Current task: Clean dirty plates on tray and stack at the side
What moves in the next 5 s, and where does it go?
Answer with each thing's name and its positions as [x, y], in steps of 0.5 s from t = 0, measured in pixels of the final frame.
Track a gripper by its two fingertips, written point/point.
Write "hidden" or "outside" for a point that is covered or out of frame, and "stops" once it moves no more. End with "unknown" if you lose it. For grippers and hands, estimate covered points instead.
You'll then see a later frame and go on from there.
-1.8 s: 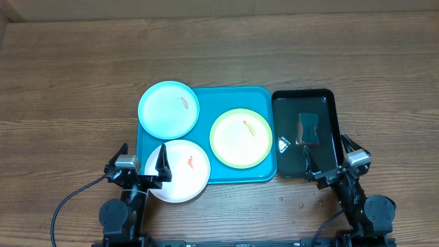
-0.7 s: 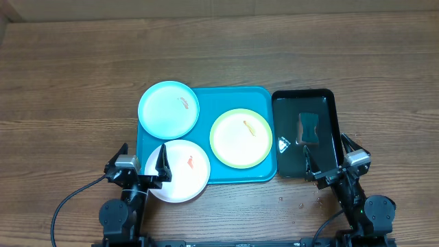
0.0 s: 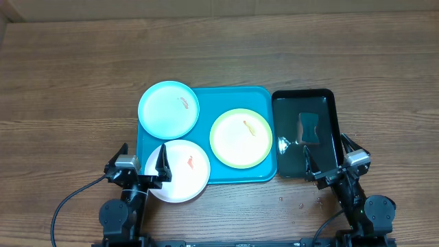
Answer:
robot's left gripper: [128, 145]/[162, 145] [128, 145]/[163, 145] [133, 148]/[167, 150] [127, 139]/[165, 139] [175, 132]/[177, 131] [200, 142]/[210, 140] [209, 142]/[214, 141] [207, 140]/[211, 140] stops
robot's right gripper: [306, 147]/[341, 135] [304, 148]/[339, 136] [302, 150]/[335, 138] [315, 132]/[352, 125] [297, 109]/[325, 113] [308, 117]/[328, 120] [307, 122]/[326, 126] [302, 123]/[321, 125] [302, 123]/[324, 125] stops

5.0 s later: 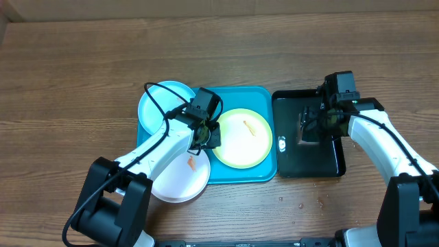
robot's right gripper: [302, 123]/[325, 125] [302, 123]/[325, 125] [302, 123]/[326, 125] [300, 129]/[317, 130] [302, 132]/[315, 133] [302, 132]/[314, 133] [302, 128]/[314, 129] [303, 129]/[313, 129] [310, 127]/[310, 127] [313, 124]/[314, 124] [313, 125]/[313, 125]

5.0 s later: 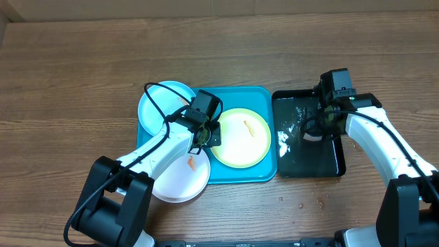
green sponge: [313, 125] [313, 121] [304, 117] [275, 116] [252, 120] [252, 123] [250, 127] [244, 131] [248, 134] [289, 134] [315, 134]
robot's right gripper: [313, 125]/[313, 125] [312, 125]/[312, 125] [314, 114]/[314, 114] [268, 119]/[268, 119] [254, 121]/[254, 121] [254, 123]/[254, 123] [253, 126]/[253, 126] [238, 138]/[238, 138] [248, 130]/[248, 130] [301, 125]/[301, 125] [318, 137]/[318, 137]

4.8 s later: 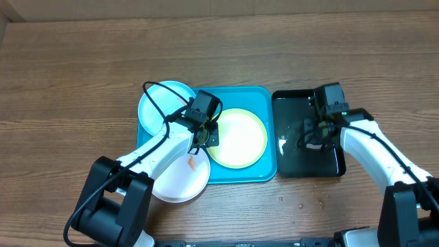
yellow plate: [237, 139] [237, 139] [237, 139] [237, 139] [231, 122] [233, 104] [261, 90] [284, 92] [300, 91] [309, 81] [310, 75]
robot's left gripper: [205, 137]/[205, 137] [205, 137]/[206, 137] [201, 137]/[210, 137] [202, 140]/[207, 140] [204, 133]/[205, 133] [200, 98]/[200, 98] [232, 86]/[232, 86] [249, 87]/[249, 87] [266, 81]/[266, 81] [284, 71]/[284, 72] [288, 67]/[289, 67]
robot's right gripper: [315, 133]/[316, 133] [309, 137]/[325, 137] [309, 110]/[338, 112] [338, 106]/[371, 118] stops

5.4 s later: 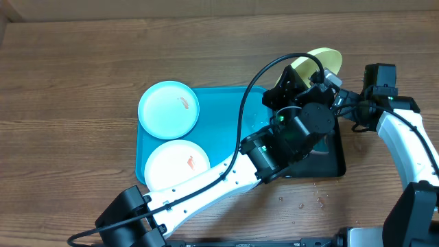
yellow plate: [309, 75] [302, 82] [254, 89] [165, 77] [108, 100] [88, 111] [92, 115] [96, 119] stops
robot's left gripper: [288, 67]/[288, 67] [279, 70]/[279, 70] [228, 77]/[228, 77] [123, 90]/[123, 89] [61, 121]/[61, 120] [72, 136]/[72, 136] [83, 133]/[94, 117] [133, 101]/[140, 96] [136, 117]/[145, 112] [137, 122]/[144, 118] [138, 124]/[143, 121]

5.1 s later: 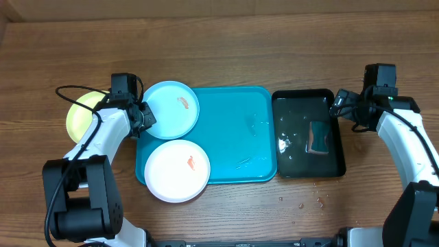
light blue plate: [169, 110] [169, 110] [169, 110] [169, 110] [169, 110] [169, 110] [169, 110] [169, 110] [176, 105] [204, 110] [222, 119]
robot's left gripper: [138, 124]/[143, 121] [139, 123]/[142, 122] [139, 124]/[142, 123] [140, 124]/[142, 123] [139, 123]/[142, 121] [139, 123]/[142, 121] [139, 122]/[142, 120] [141, 121]/[141, 121] [150, 116]/[150, 116] [179, 117]/[179, 117] [198, 124]/[198, 124]

